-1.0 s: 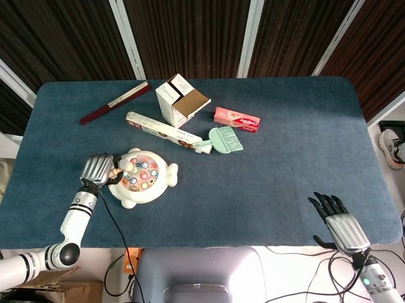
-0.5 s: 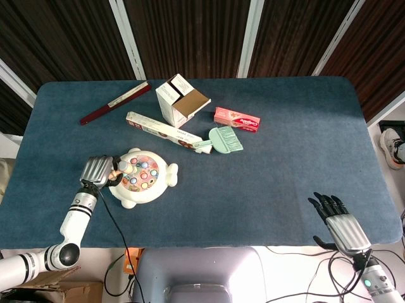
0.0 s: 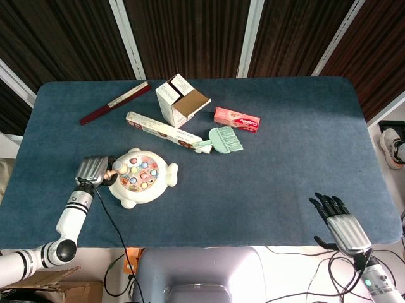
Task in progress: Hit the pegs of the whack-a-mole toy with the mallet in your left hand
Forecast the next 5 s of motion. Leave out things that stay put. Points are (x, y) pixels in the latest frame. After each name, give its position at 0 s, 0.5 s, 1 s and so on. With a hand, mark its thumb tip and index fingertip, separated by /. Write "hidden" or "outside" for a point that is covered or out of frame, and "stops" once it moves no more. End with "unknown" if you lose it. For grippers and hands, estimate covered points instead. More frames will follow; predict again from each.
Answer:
small peach toy mallet: (116, 170) (118, 171) (126, 168) (125, 167) (125, 170) (130, 163) (135, 162) (136, 163) (129, 161) (103, 162) (86, 173)
left robot hand: (116, 175)/(111, 166) (119, 176)/(114, 167) (126, 172)/(121, 163) (125, 172)/(121, 163) (125, 174)/(121, 165) (129, 168)/(125, 159) (135, 166)/(131, 157) (136, 168)/(132, 158) (129, 166)/(125, 156) (103, 168)/(98, 157) (86, 177)/(81, 168)

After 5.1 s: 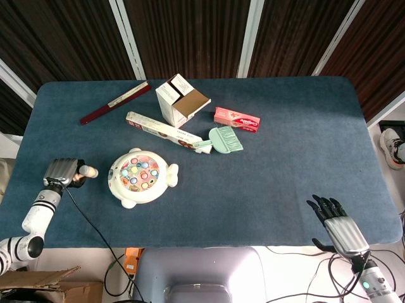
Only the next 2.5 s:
small peach toy mallet: (84, 174) (83, 180) (84, 184) stops
left robot hand: (84, 179)/(79, 170) (83, 185)/(79, 175) (84, 190)/(84, 175) (87, 186)/(86, 172) (88, 186)/(88, 172) (90, 187)/(90, 172)

